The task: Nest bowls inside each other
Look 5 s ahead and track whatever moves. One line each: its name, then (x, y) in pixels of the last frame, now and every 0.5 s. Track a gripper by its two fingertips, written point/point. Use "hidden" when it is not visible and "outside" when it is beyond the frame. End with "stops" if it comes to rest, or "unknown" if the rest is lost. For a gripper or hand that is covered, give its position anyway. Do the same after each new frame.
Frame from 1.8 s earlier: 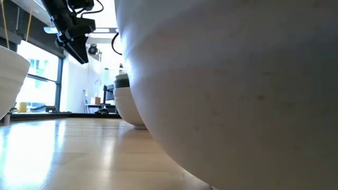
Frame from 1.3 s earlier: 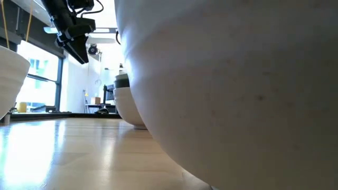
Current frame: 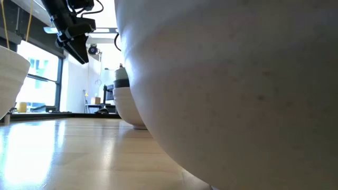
robot's left gripper: (84, 63)/(87, 62) (84, 63)/(87, 62) (87, 61)/(89, 56) (85, 58)/(86, 53) (91, 52)/(91, 45) (97, 43)/(97, 34) (96, 40)/(95, 31) (103, 33)/(103, 24) (105, 32)/(105, 22) (105, 32)/(105, 22) (108, 30)/(108, 20)
robot's right gripper: (168, 85)/(168, 85) (170, 76)/(174, 77) (178, 59)/(185, 62) (181, 42)/(188, 47) (194, 7)/(200, 15) outside outside outside (289, 2)/(290, 11) (309, 43)/(312, 48) (322, 69)/(328, 71)

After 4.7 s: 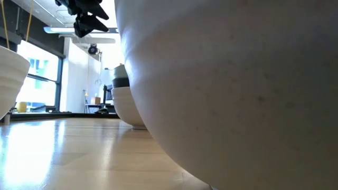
robot's right gripper: (313, 52)/(318, 56) (319, 76)/(324, 78) (321, 85)/(326, 86) (316, 97)/(322, 97) (298, 96)/(304, 96) (292, 94)/(294, 95) (292, 100)/(292, 100) (291, 100)/(291, 101) (299, 103)/(296, 104) (299, 108)/(296, 108) (296, 108)/(296, 108)

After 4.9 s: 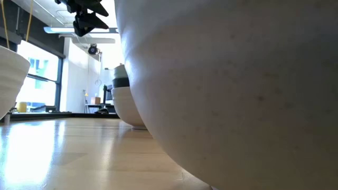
robot's left gripper: (107, 28)/(107, 17) (107, 28)/(107, 17) (107, 28)/(107, 17) (108, 28)/(108, 18) (108, 31)/(109, 22) (101, 43)/(103, 38) (87, 52)/(89, 50) (74, 54)/(76, 56) stops
robot's right gripper: (298, 108)/(297, 108) (295, 108)/(295, 108) (292, 105)/(292, 105) (266, 83)/(266, 83) (250, 56)/(250, 56) (245, 36)/(245, 36) (209, 41)/(209, 41) (181, 41)/(181, 41) (182, 49)/(182, 49) (175, 61)/(175, 61) (176, 65)/(176, 65)

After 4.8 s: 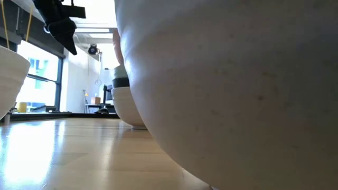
pink bowl: (136, 50) (138, 58) (139, 64) (138, 68) (137, 71) stops
robot's left gripper: (74, 52)/(76, 54) (74, 52)/(76, 54) (74, 51)/(75, 53) (74, 51)/(76, 53) (74, 52)/(76, 53) (75, 54)/(76, 53) (68, 44)/(63, 34) (60, 41)/(51, 28) (47, 51)/(27, 37) (40, 53)/(13, 37) (24, 62)/outside
robot's right gripper: (175, 63)/(175, 63) (177, 70)/(177, 70) (178, 72)/(178, 72) (179, 82)/(179, 82) (169, 74)/(177, 77) (173, 63)/(182, 68) (181, 28)/(187, 35) (192, 2)/(194, 8) outside outside outside

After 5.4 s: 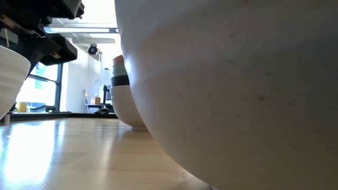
white ribbed bowl: (9, 79) (9, 79) (9, 79) (7, 75) (27, 43) (46, 12) (84, 22) (122, 32) (142, 41) (142, 49) (142, 54)
robot's left gripper: (16, 83)/outside (14, 82)/outside (13, 85)/outside outside outside (77, 32)/(77, 32) (126, 27)/(126, 27) (145, 48)/(145, 48) (160, 51)/(160, 51) (161, 59)/(161, 59) (161, 70)/(160, 70)

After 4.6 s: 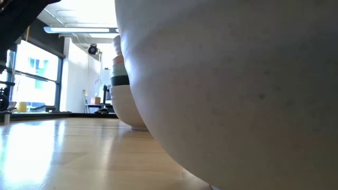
white ribbed bowl: (142, 51) (143, 55) (143, 60) hidden hidden hidden hidden hidden hidden hidden hidden
pale green bowl: (138, 81) (140, 81) (142, 82) (143, 82) stops
robot's left gripper: (160, 64)/(160, 64) (161, 71)/(160, 70) (161, 72)/(161, 71) (166, 68)/(163, 66) (163, 68)/(160, 66) (162, 64)/(160, 63) (162, 63)/(162, 63) stops

